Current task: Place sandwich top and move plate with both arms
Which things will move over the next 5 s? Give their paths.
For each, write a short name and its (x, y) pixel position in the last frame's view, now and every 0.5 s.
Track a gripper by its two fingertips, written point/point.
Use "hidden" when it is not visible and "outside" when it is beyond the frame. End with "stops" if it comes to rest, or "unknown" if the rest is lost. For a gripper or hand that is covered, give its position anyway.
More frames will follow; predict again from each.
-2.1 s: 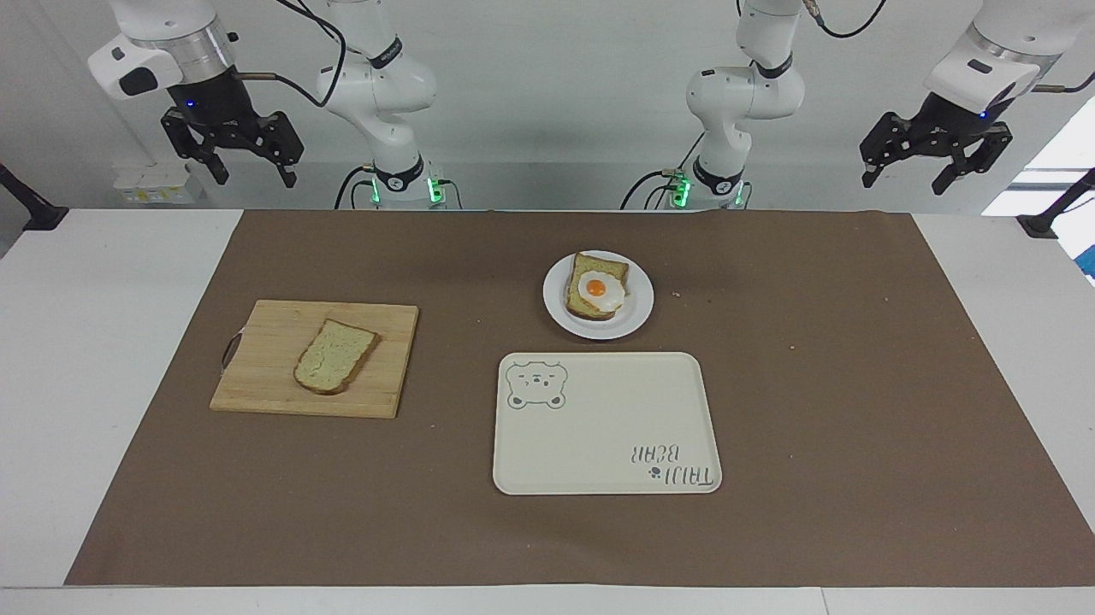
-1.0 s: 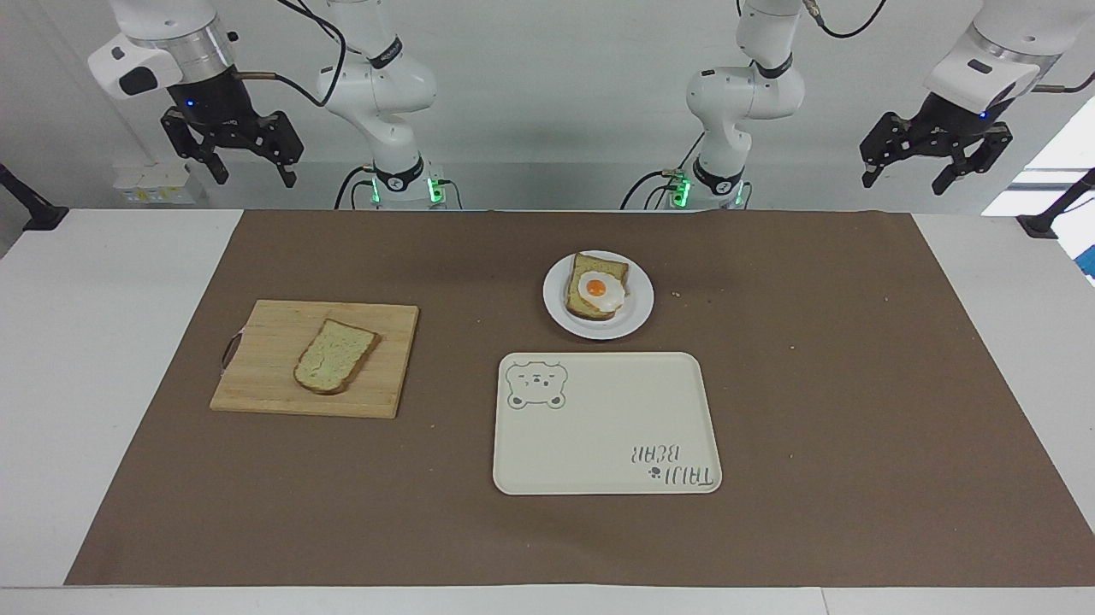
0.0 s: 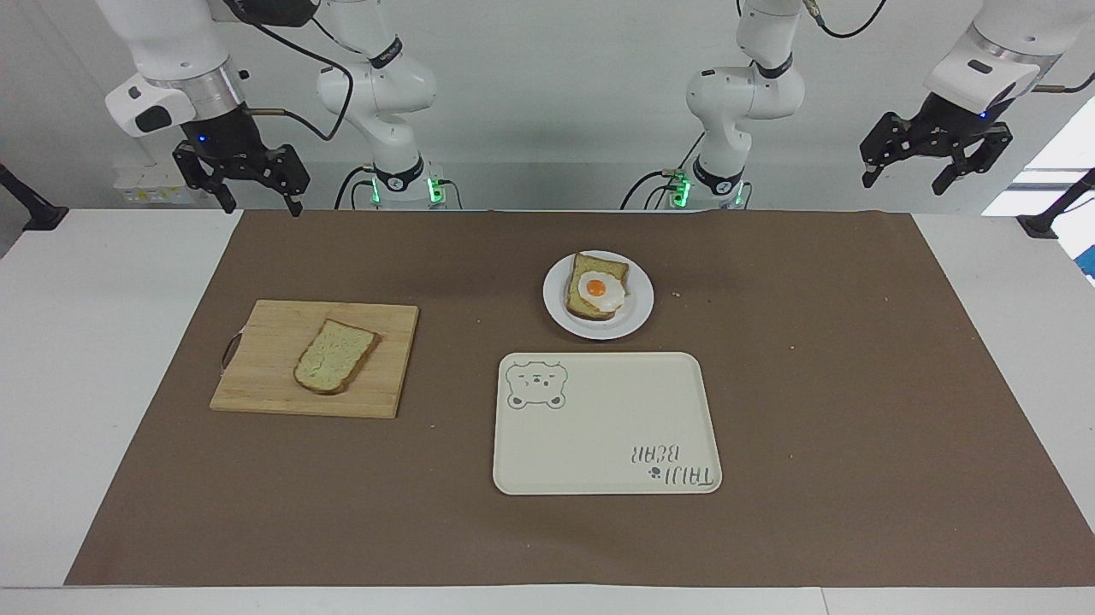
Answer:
plain bread slice: (337, 355) (337, 355) (337, 355) (337, 355) (337, 355) (337, 356) (337, 357) (341, 353) (358, 326) (427, 303) (520, 277)
robot's right gripper: (233, 208)/(295, 212) (243, 246)/(301, 249) (253, 291)/(308, 295) (265, 331)/(313, 337) (277, 354)/(321, 357) (289, 358)/(326, 361) (304, 362)/(317, 363) (309, 362)/(314, 363) (325, 327)/(331, 327) (397, 311)/(402, 310) (496, 283)/(502, 282)

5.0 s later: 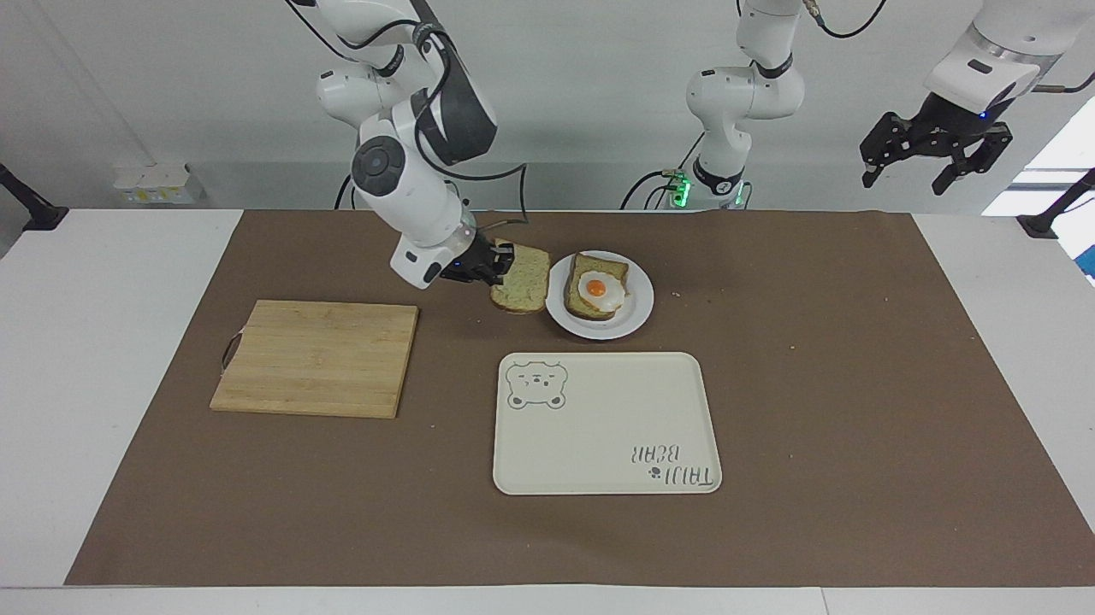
plain bread slice: (520, 277) (576, 277) (599, 287) stops
robot's left gripper: (870, 183)/(935, 188) (870, 183)/(935, 188) (870, 183)/(935, 188) (870, 183)/(935, 188) (870, 183)/(935, 188) (867, 183)/(933, 188) (864, 182)/(929, 188) (824, 187)/(882, 200) (744, 241)/(788, 259) (684, 264)/(714, 286) (666, 271)/(686, 296)
robot's right gripper: (496, 283)/(502, 282) (554, 277)/(559, 275) (577, 293)/(582, 292) (576, 299)/(584, 296) (506, 332)/(552, 321) (427, 326)/(482, 319) (330, 264)/(391, 262) (276, 217)/(338, 221) (258, 186)/(321, 191) stops

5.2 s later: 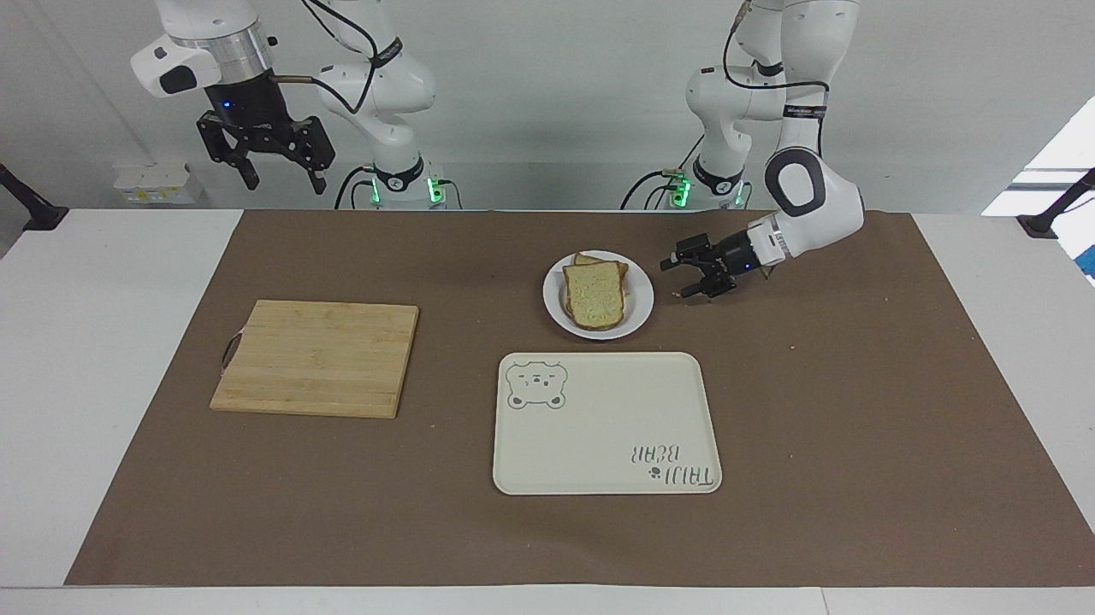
plain bread slice: (594, 294) (594, 294) (592, 293) (592, 291) (601, 296) (619, 312) (636, 351) (637, 395) (624, 420) (605, 421) (599, 419)
round white plate: (599, 296) (599, 296) (597, 295) (597, 294) (606, 300) (624, 314) (641, 352) (644, 395) (634, 420) (614, 420) (607, 418)
bread slice with fried egg: (597, 287) (597, 287) (596, 286) (595, 286) (604, 293) (619, 308) (636, 346) (636, 388) (624, 411) (606, 412) (601, 410)
robot's left gripper: (662, 270)/(681, 295) (640, 275)/(654, 297) (632, 279)/(642, 294) (637, 287)/(637, 288) (639, 289)/(640, 290) (664, 303)/(665, 304) (683, 335)/(683, 336) (685, 376)/(685, 377) (682, 401)/(683, 401) (648, 396)/(649, 396) (650, 392)/(660, 397)

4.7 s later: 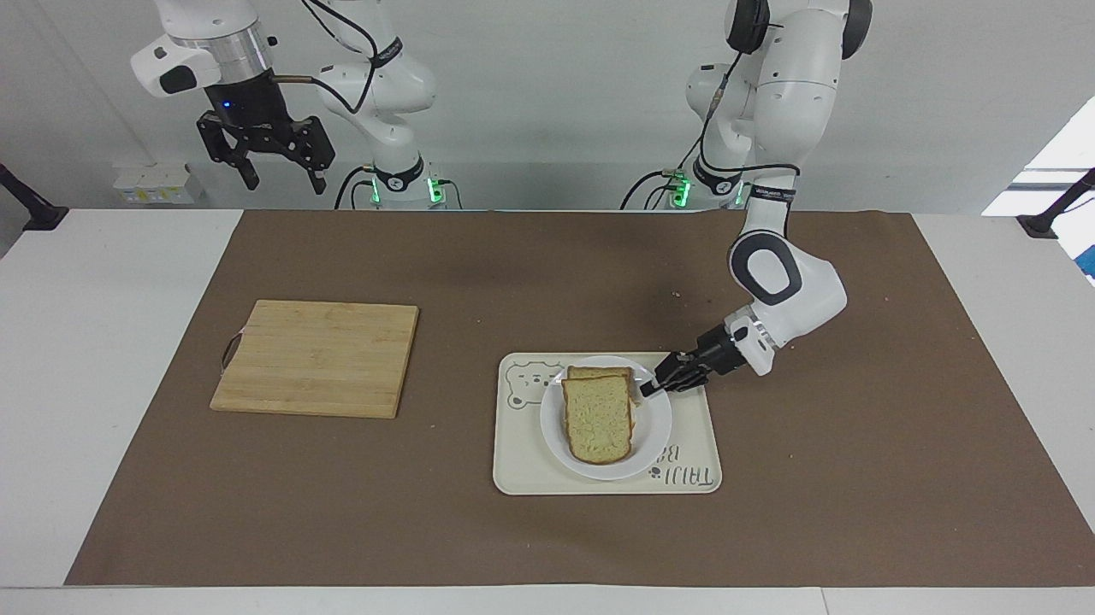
robot's left gripper: (645, 394)/(651, 397) (662, 385)/(676, 392) (748, 352)/(777, 366) (866, 276)/(928, 295) (912, 227)/(980, 239) (909, 216)/(978, 227) (898, 198)/(965, 207) (889, 188)/(955, 196) (890, 184)/(955, 191) (884, 173)/(947, 178) (876, 173)/(940, 179)

